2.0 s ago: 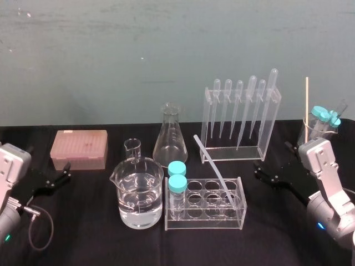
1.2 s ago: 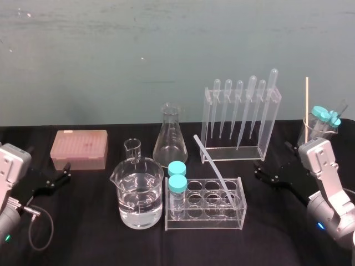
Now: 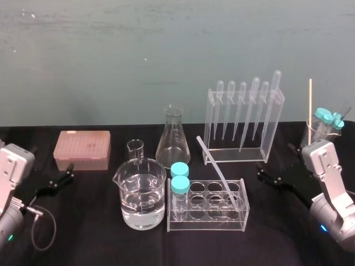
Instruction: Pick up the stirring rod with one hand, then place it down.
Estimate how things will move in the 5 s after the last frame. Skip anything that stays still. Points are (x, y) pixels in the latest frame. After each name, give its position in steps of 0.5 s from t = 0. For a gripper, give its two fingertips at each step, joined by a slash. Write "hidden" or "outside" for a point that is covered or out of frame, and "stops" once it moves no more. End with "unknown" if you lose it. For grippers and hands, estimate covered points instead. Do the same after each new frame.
robot's right gripper: (258, 163)/(287, 147) (258, 163)/(287, 147) (258, 163)/(287, 147) (258, 162)/(287, 146) (259, 154)/(289, 139) (238, 131)/(270, 110) (204, 140)/(231, 116) (190, 154)/(212, 135) (189, 157)/(211, 138) (190, 155)/(210, 138) (195, 151)/(205, 142)

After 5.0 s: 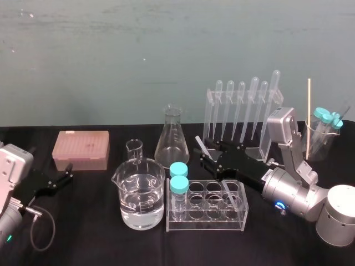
translucent white stirring rod: (220, 175) (220, 173) (224, 154) (228, 135) (229, 128) (229, 129) stops
robot's right gripper: (195, 151)/(205, 142) (201, 148)/(203, 146) (206, 130)/(208, 128) (219, 96)/(221, 94) (224, 104)/(226, 102) stops

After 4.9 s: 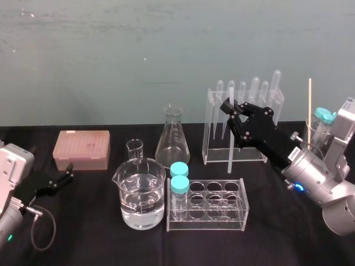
translucent white stirring rod: (232, 130) (232, 130) (232, 130) (231, 138) (229, 148) (226, 159) (224, 169) (223, 168) (220, 173) stops
robot's right gripper: (224, 102)/(226, 101) (224, 102)/(226, 101) (224, 102)/(226, 101) (221, 111)/(223, 109) (221, 120)/(222, 118) (214, 135)/(215, 133) (210, 144)/(212, 142) (210, 144)/(212, 141) (204, 147)/(214, 135) (204, 143)/(224, 122) (242, 118)/(270, 104)

